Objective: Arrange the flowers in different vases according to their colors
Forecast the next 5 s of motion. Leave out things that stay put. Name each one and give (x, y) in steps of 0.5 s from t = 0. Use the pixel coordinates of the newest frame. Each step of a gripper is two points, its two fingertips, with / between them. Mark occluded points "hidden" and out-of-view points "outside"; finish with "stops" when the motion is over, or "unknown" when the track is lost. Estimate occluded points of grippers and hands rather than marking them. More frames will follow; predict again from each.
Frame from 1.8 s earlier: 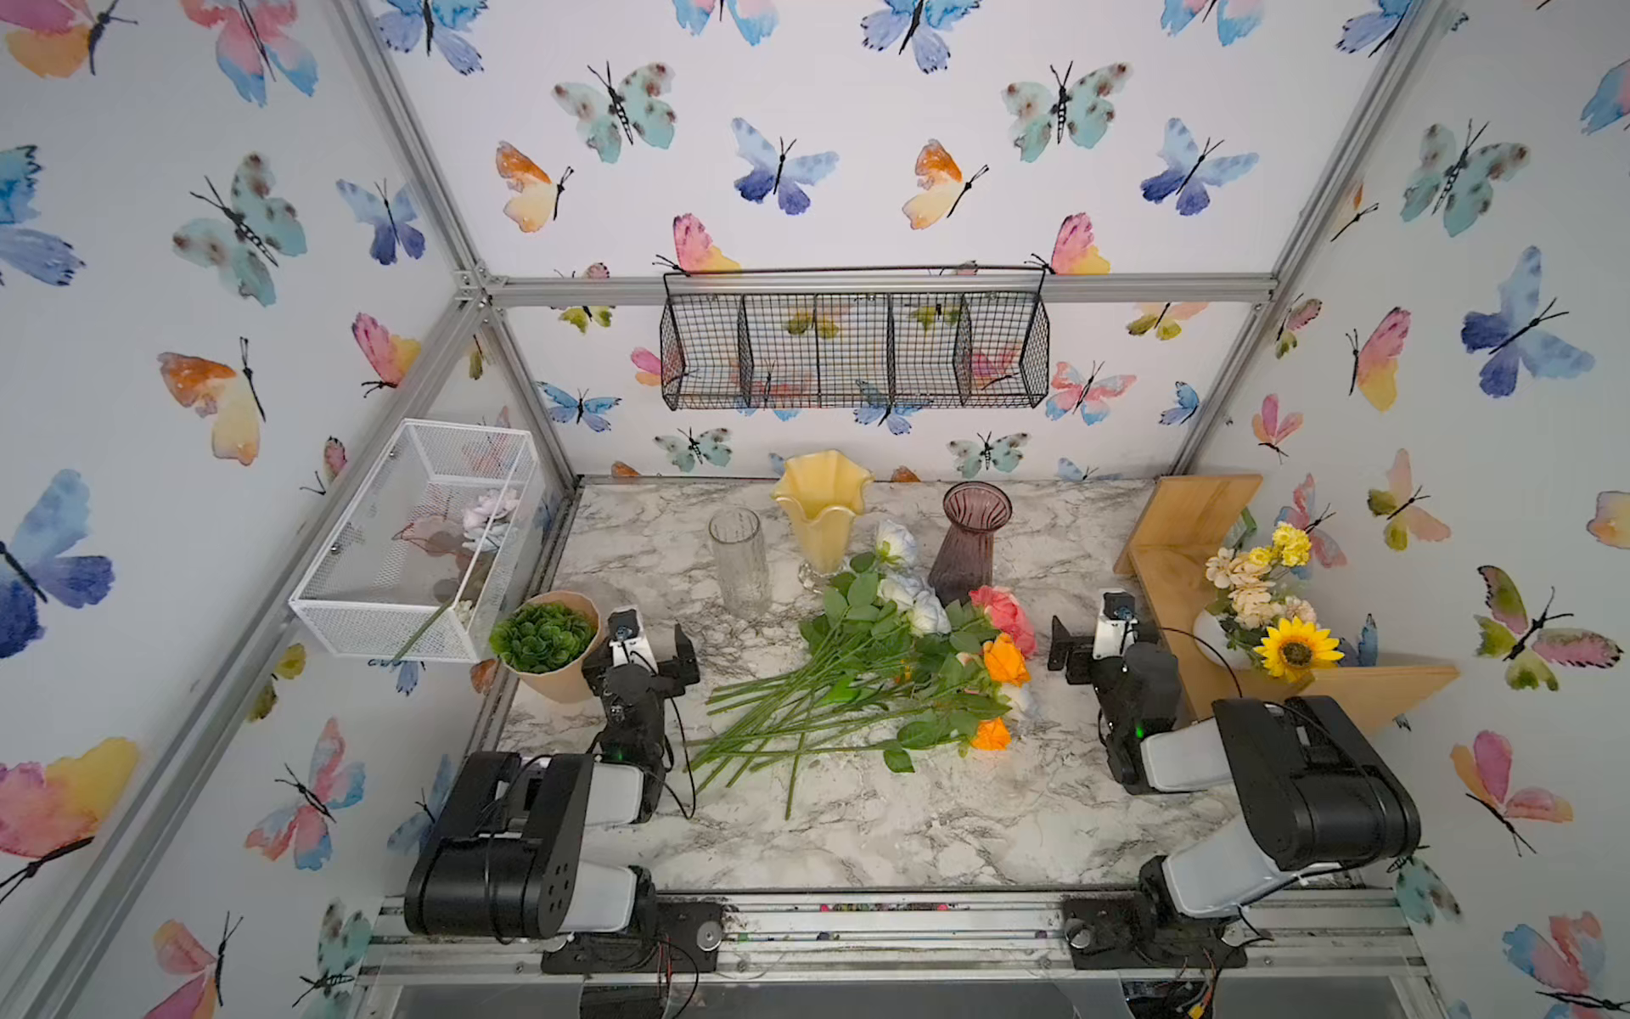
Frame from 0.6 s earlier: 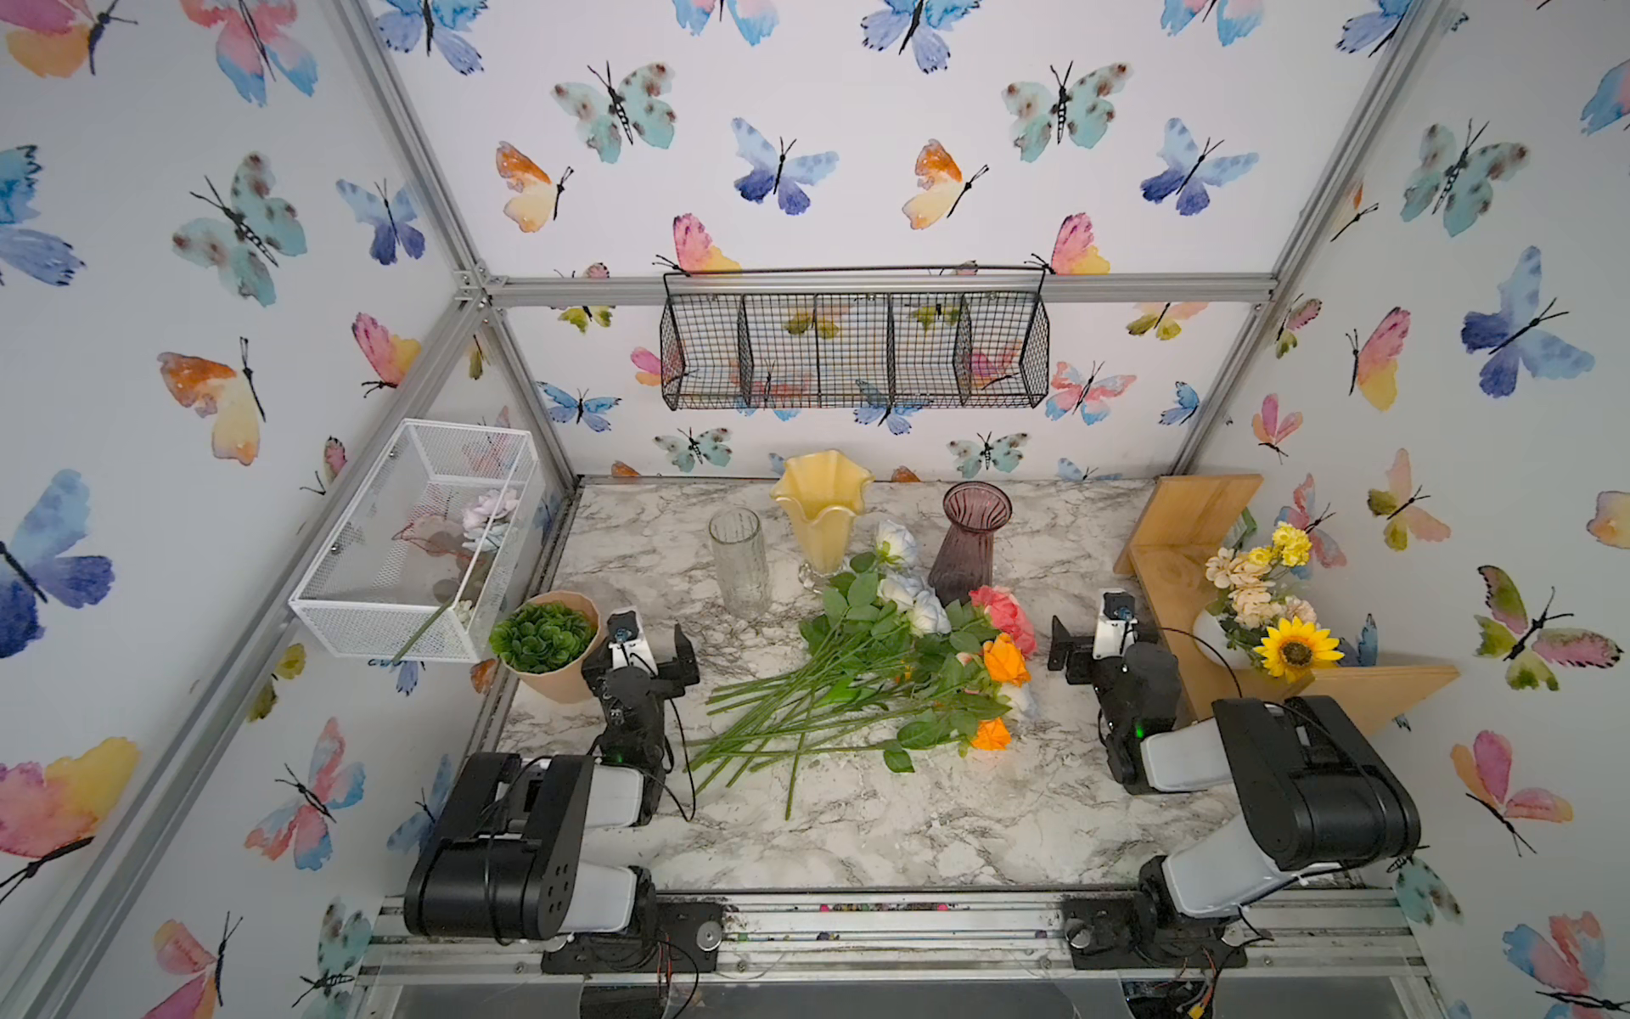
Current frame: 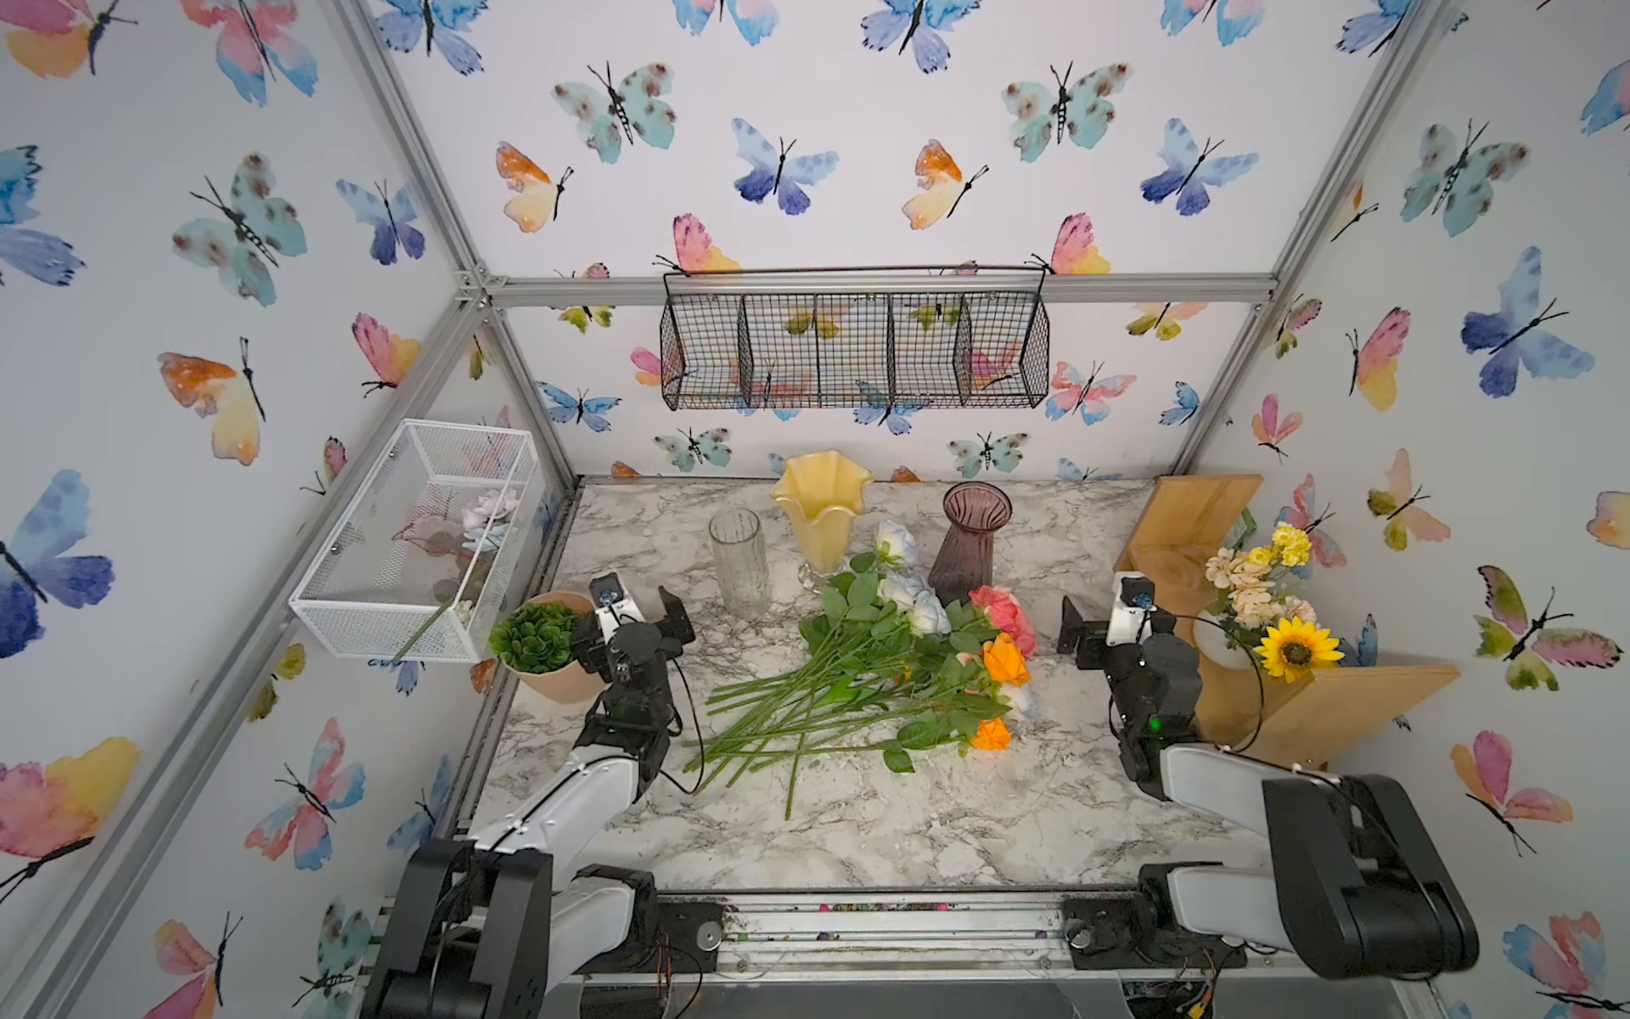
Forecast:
cream-white rose: (866, 645) (866, 645) (866, 645) (866, 645) (866, 645) (866, 645) (866, 645) (866, 645) (871, 634) (891, 591) (896, 452)
left gripper: (583, 604)/(660, 586) (565, 583)/(624, 568) (676, 615)/(730, 623) (787, 647)/(835, 678) (846, 630)/(880, 655) (857, 619)/(886, 642) (861, 629)/(886, 650) (876, 629)/(884, 637) (884, 619)/(891, 627) (902, 573)/(909, 581) (894, 481)/(903, 485)
right gripper: (1065, 594)/(1141, 601) (1108, 535)/(1182, 550) (1067, 600)/(1127, 599) (1026, 665)/(1072, 647) (1022, 650)/(1068, 632) (1021, 640)/(1067, 622) stops

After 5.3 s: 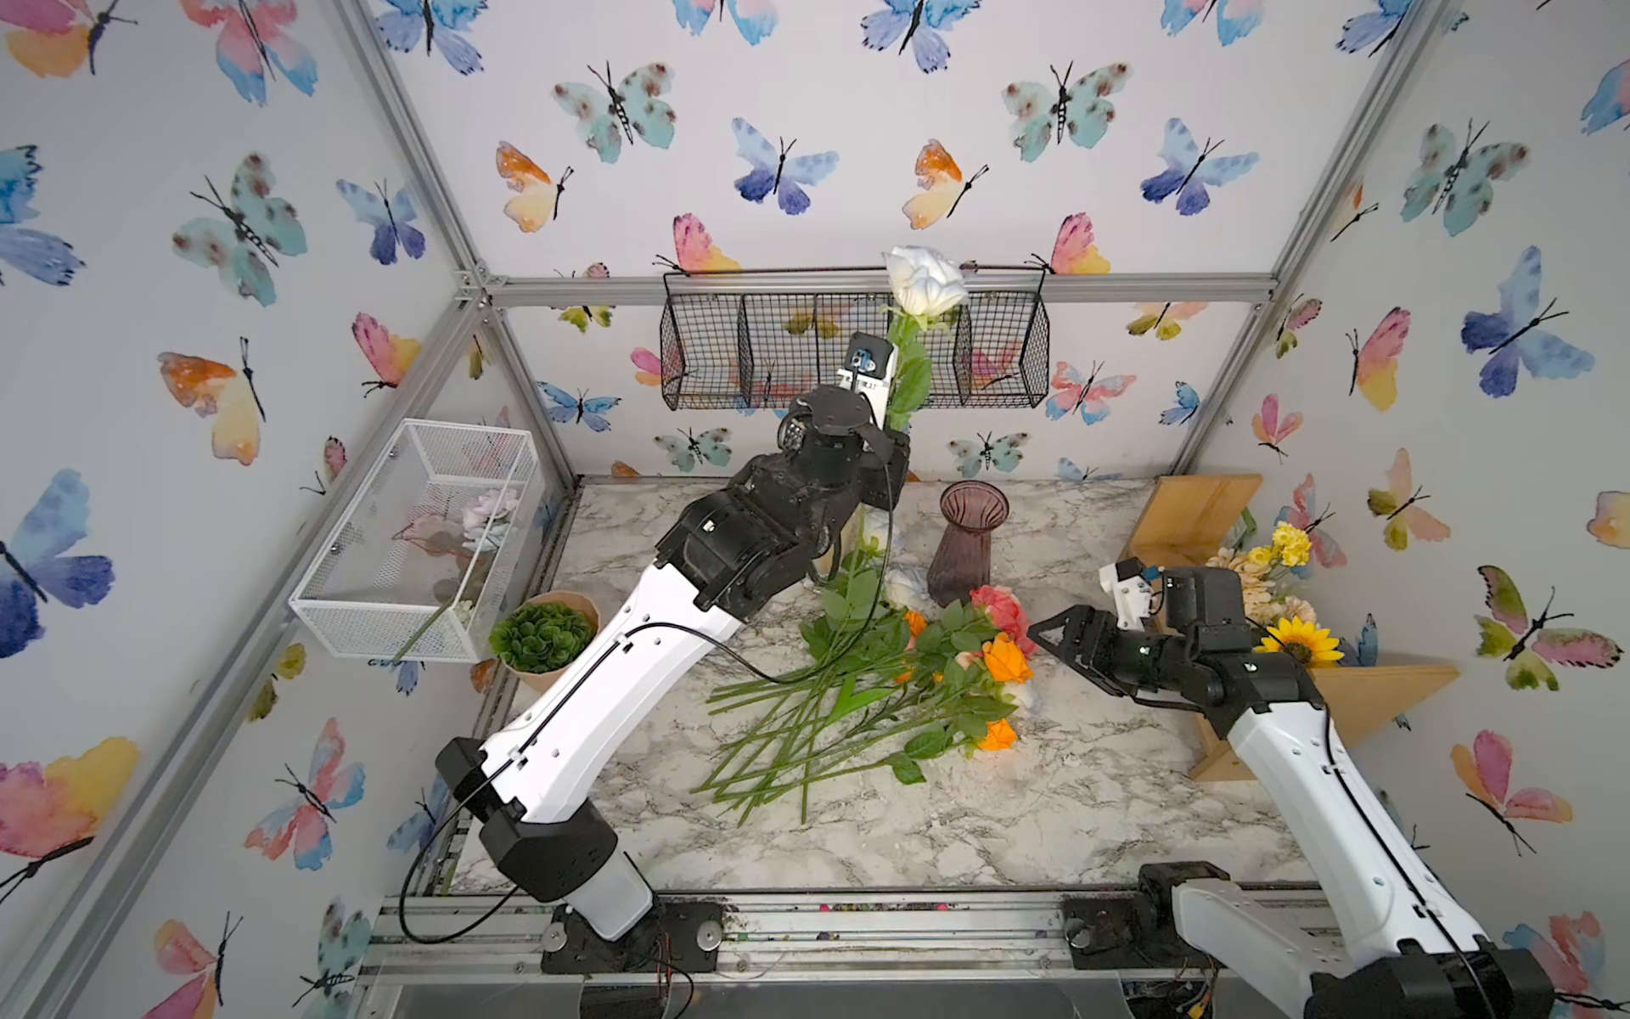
cream-white rose: (899, 369) (718, 296) (642, 354) (671, 384) (682, 427) (670, 461) stops
left gripper: (889, 425)/(899, 428) (728, 359)/(741, 359) (667, 397)/(680, 395) (691, 429)/(703, 427) (693, 445)/(722, 440) (677, 448)/(746, 441) (703, 481)/(779, 478) (767, 542)/(824, 551) (830, 604)/(868, 624) (828, 606)/(862, 624) (838, 593)/(865, 608)

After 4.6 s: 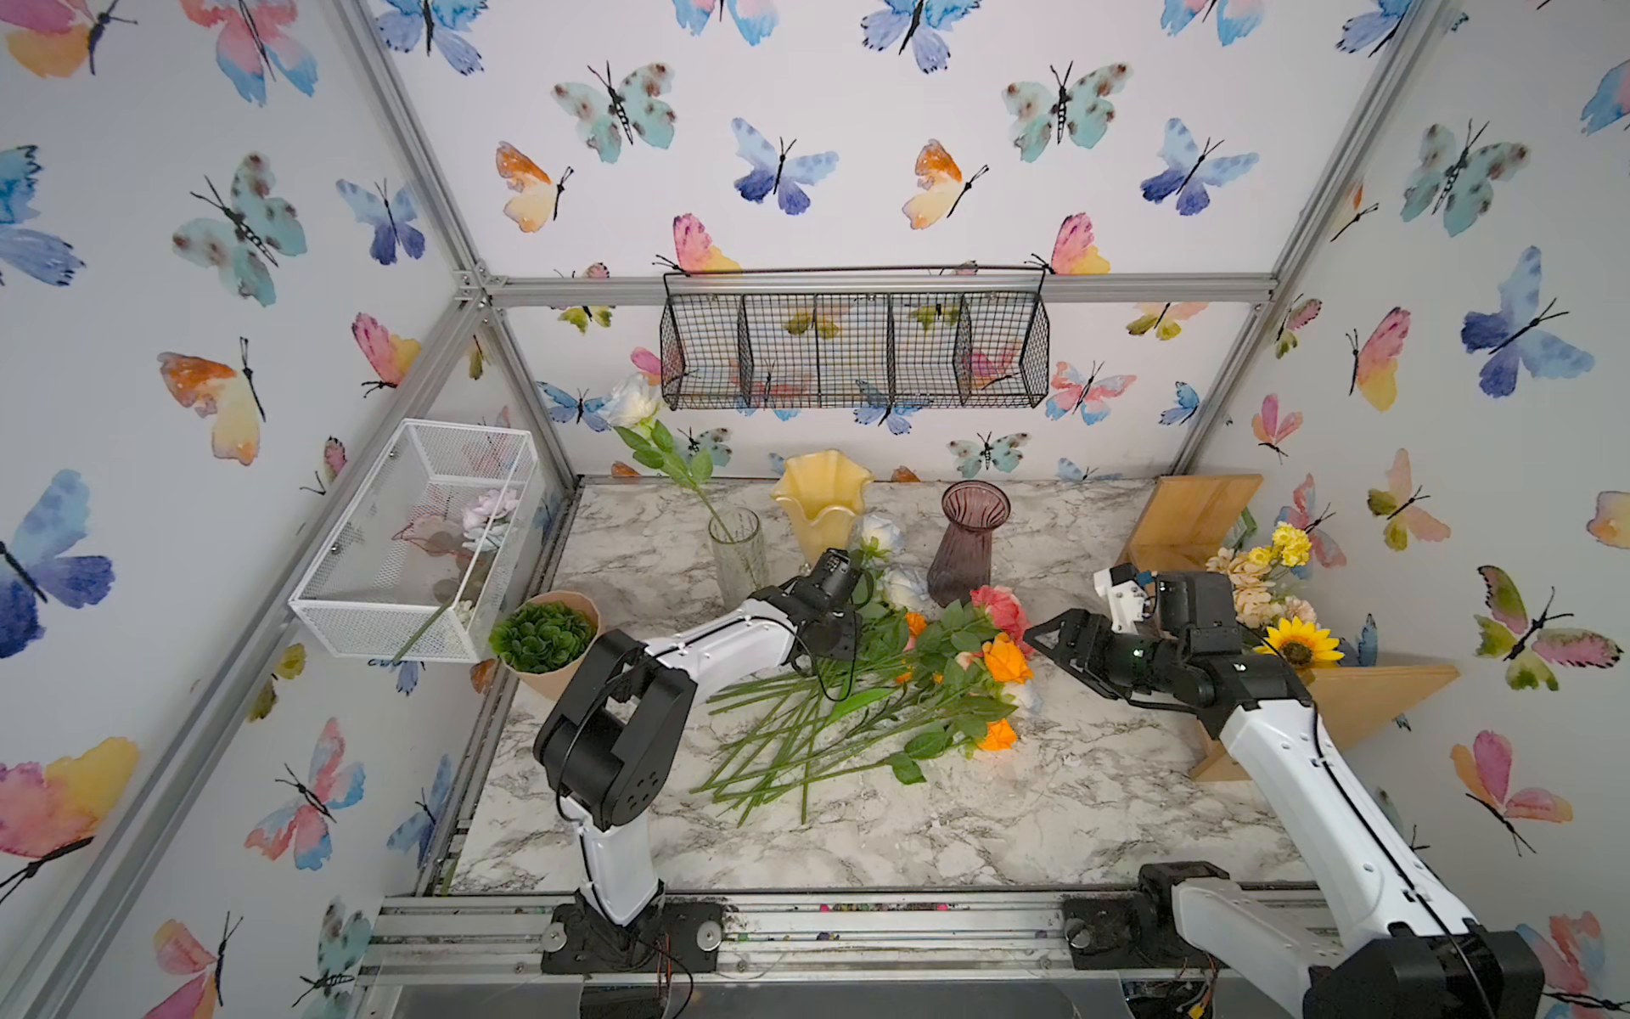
long-stemmed bluish-white rose: (846, 599) (855, 584) (864, 570) (874, 555) (869, 563) stops
left gripper: (828, 606)/(861, 624) (840, 590)/(866, 604) (853, 574)/(871, 583) (866, 558)/(876, 563) (848, 544)/(878, 557) (841, 536)/(881, 554) (842, 543)/(881, 562) (840, 553)/(876, 573) (825, 578)/(860, 597) (818, 598)/(854, 614) (824, 604)/(858, 619)

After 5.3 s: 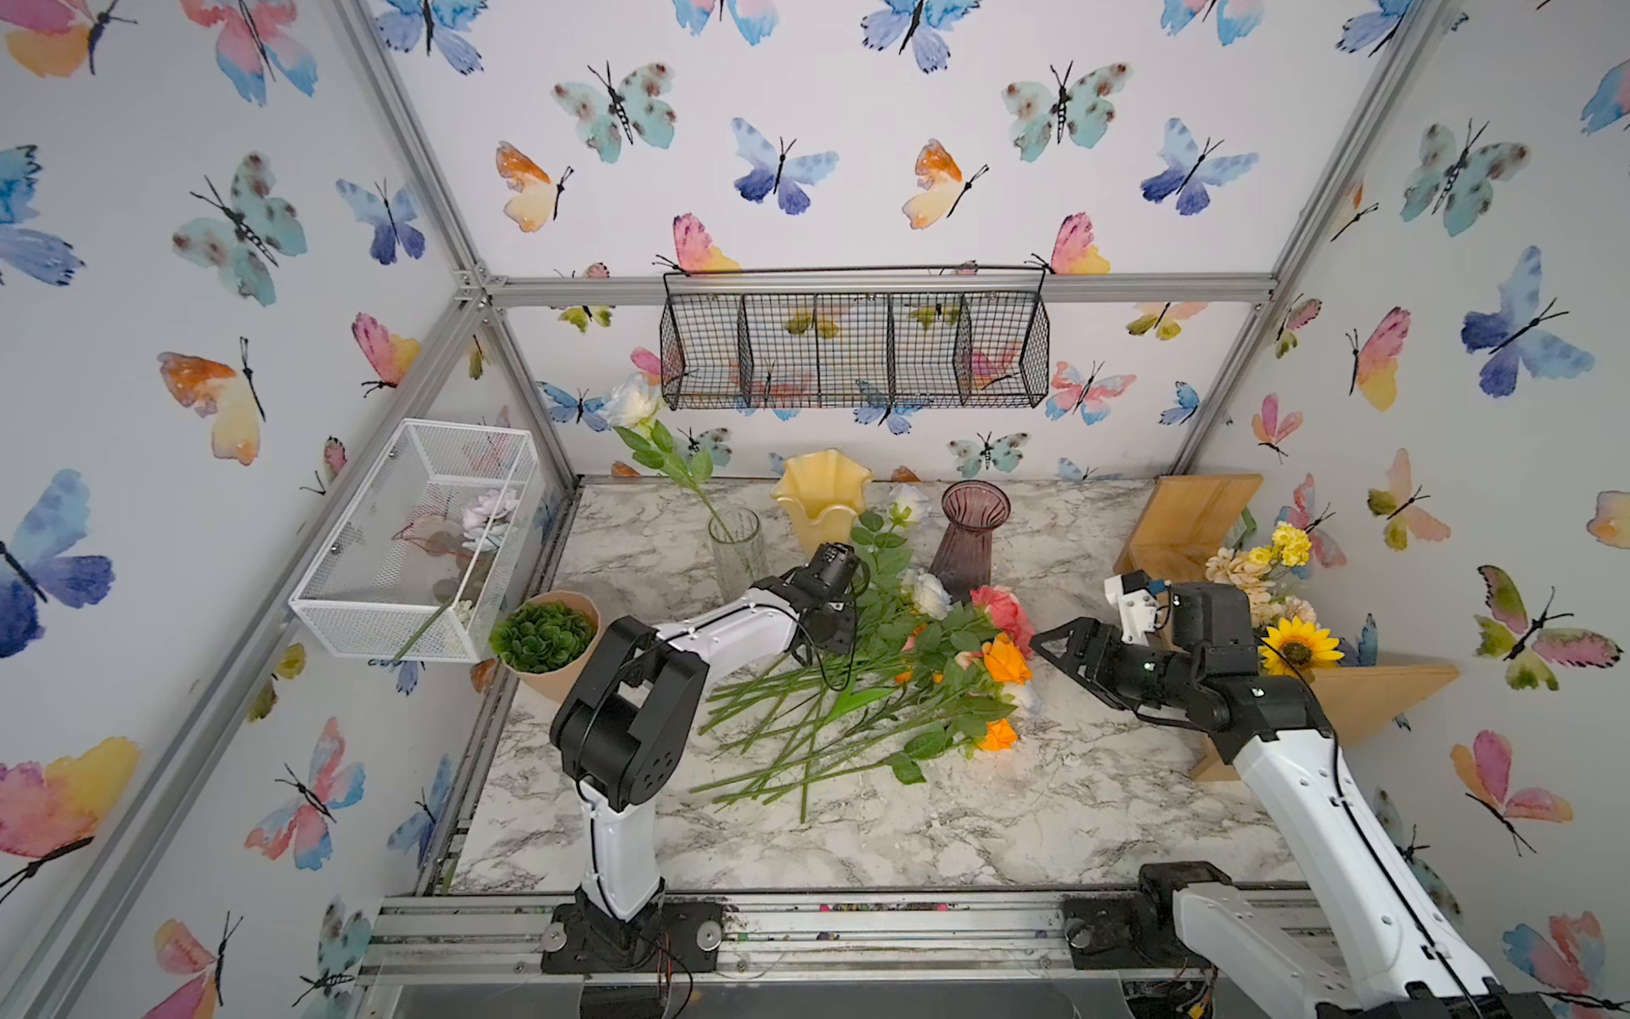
long-stemmed bluish-white rose: (866, 568) (865, 568) (860, 566) (873, 543) (891, 482) (889, 331) (728, 262) (671, 250) (659, 274) (665, 321) (669, 377)
left gripper: (825, 604)/(858, 619) (836, 604)/(853, 613) (837, 602)/(849, 608) (851, 580)/(861, 586) (866, 536)/(877, 541) (855, 452)/(866, 455) (747, 407)/(757, 408) (717, 394)/(727, 392) (712, 415)/(722, 412) (711, 449)/(721, 446) (694, 450)/(730, 441)
right gripper: (1031, 639)/(1077, 622) (1031, 639)/(1077, 622) (1031, 639)/(1077, 622) (1033, 639)/(1078, 623) (1034, 639)/(1080, 624) (1034, 639)/(1080, 624) (1034, 639)/(1080, 624) (1034, 639)/(1080, 622) (1028, 631)/(1074, 615) (1022, 619)/(1070, 604) (1015, 602)/(1065, 588)

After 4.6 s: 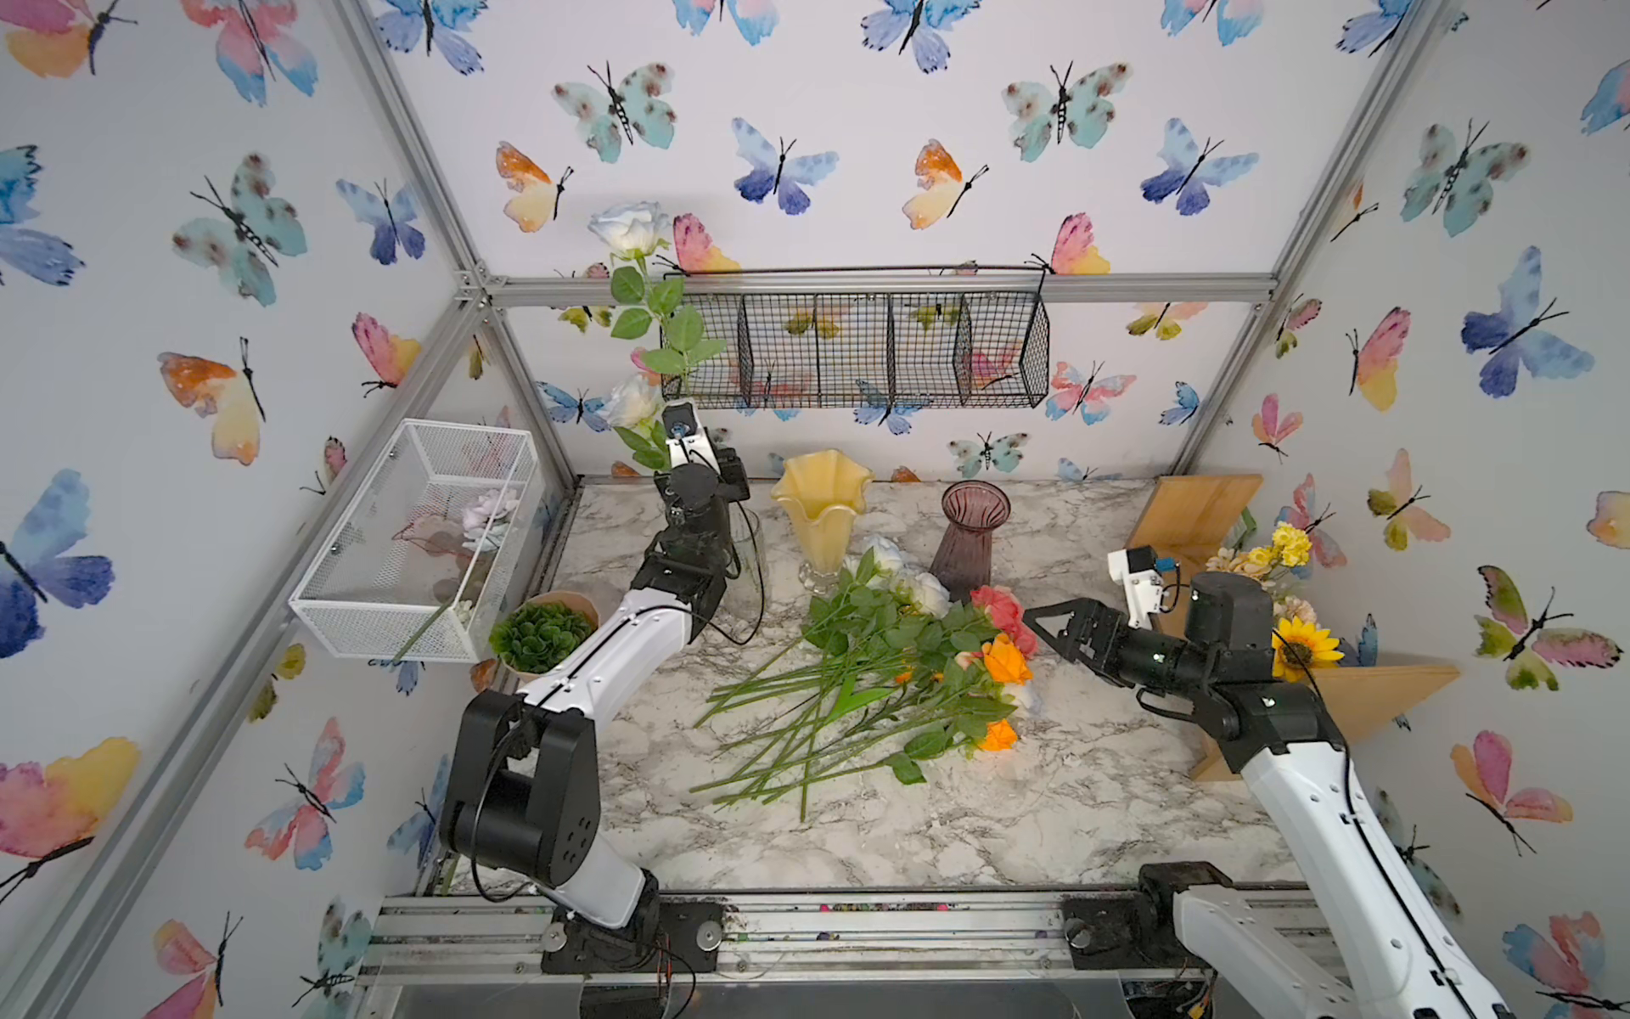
long-stemmed bluish-white rose: (667, 331) (669, 388) (670, 424) stops
left gripper: (711, 456)/(721, 453) (690, 448)/(732, 438) (675, 464)/(739, 448) (660, 534)/(731, 514) (650, 613)/(725, 590) (671, 654)/(740, 633) stops
right gripper: (1021, 616)/(1070, 601) (1013, 599)/(1063, 585) (968, 611)/(1012, 593) (892, 654)/(921, 625) (881, 656)/(905, 624) (892, 640)/(913, 605) (837, 645)/(855, 609) (813, 645)/(832, 610) (802, 643)/(822, 609) (797, 637)/(812, 616) (802, 629)/(810, 622)

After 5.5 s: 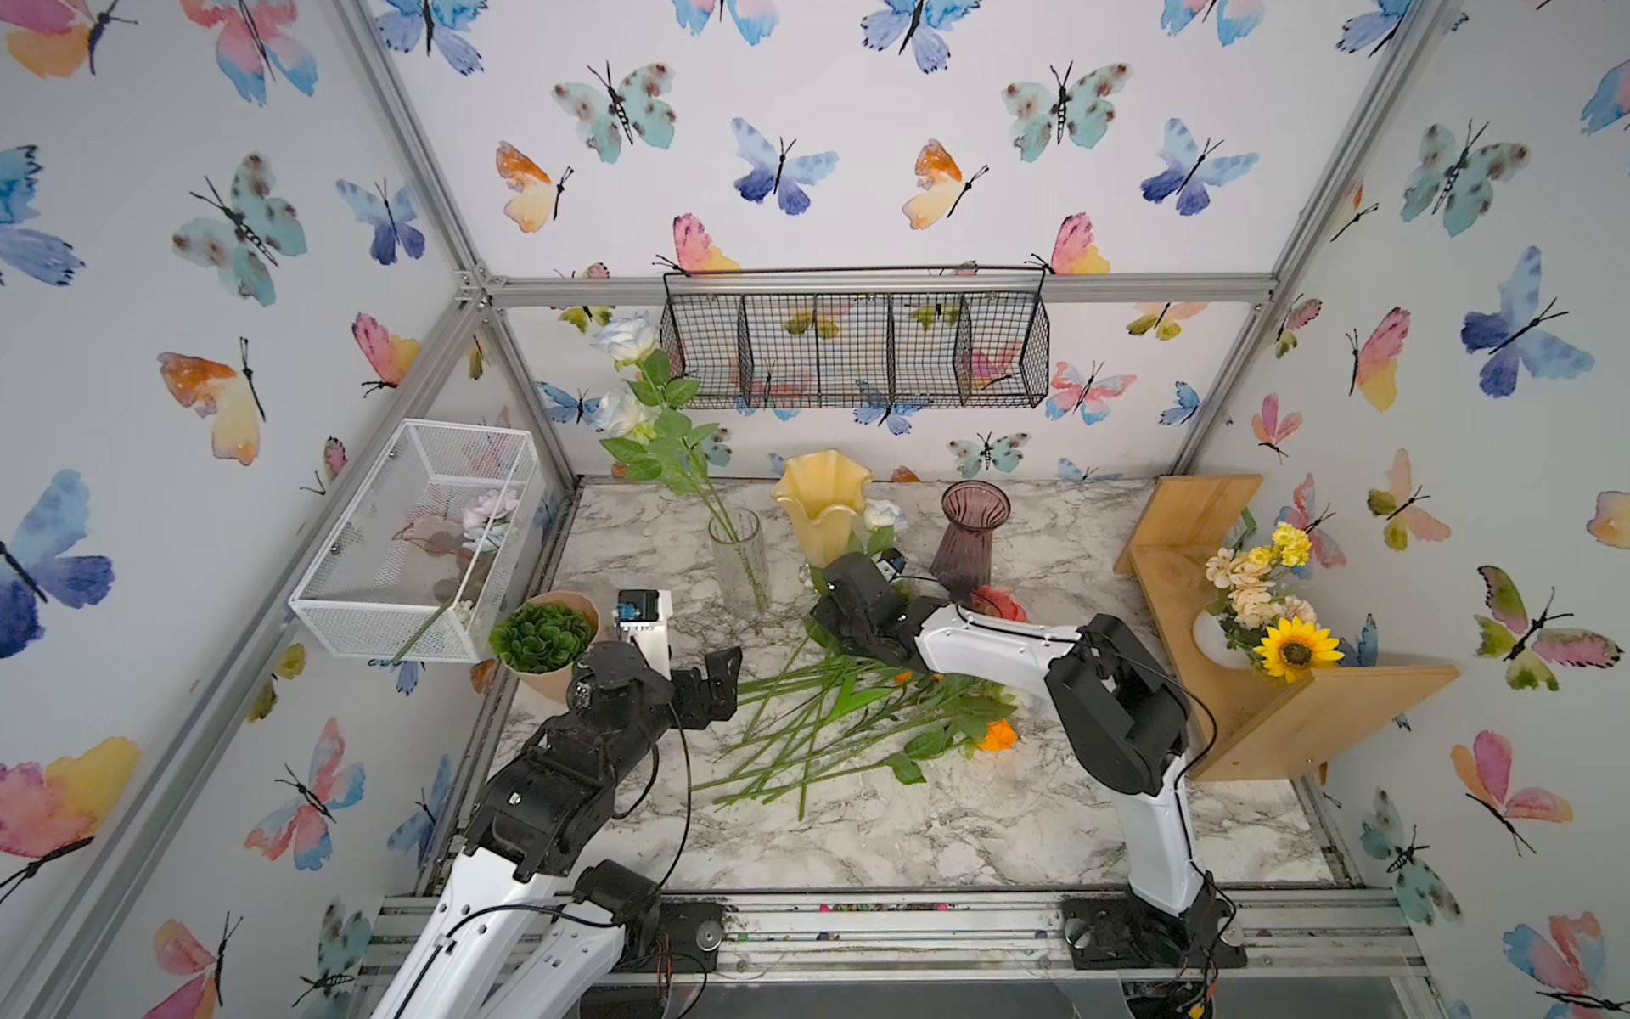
shorter bluish-white rose: (848, 581) (886, 512) (885, 463) (825, 442) (765, 420) (719, 434) (695, 474) (680, 474) stops
right gripper: (812, 614)/(820, 606) (846, 571)/(853, 562) (847, 537)/(854, 528) (799, 518)/(807, 509) (752, 498)/(759, 490) (716, 504)/(724, 495) (709, 528)/(716, 508) (752, 546)/(762, 514) (829, 594)/(841, 563) (821, 622)/(833, 590) (814, 649)/(824, 616)

